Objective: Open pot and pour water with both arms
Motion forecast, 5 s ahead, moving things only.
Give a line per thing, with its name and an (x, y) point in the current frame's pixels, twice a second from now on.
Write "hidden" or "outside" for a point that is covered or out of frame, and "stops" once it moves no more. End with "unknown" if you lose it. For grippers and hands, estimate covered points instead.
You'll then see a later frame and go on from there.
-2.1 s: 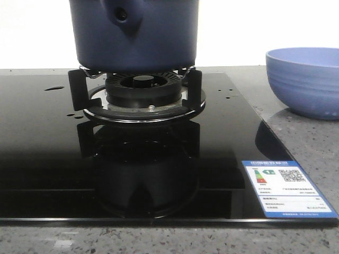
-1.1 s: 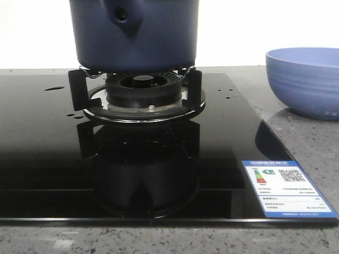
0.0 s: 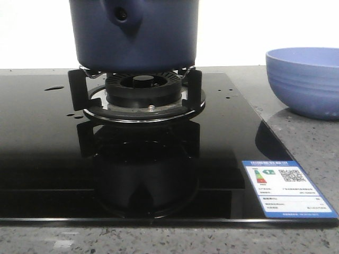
light blue bowl: (313, 83) (313, 83) (313, 83) (313, 83) (313, 83) (313, 83) (313, 83) (313, 83) (313, 83) (312, 82) (308, 72)

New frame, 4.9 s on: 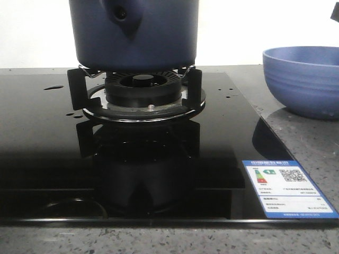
light blue bowl: (310, 82) (295, 17) hidden hidden hidden hidden hidden hidden hidden hidden hidden

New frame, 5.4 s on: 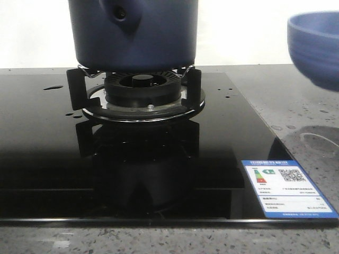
light blue bowl: (331, 50) (328, 78) (328, 80) stops

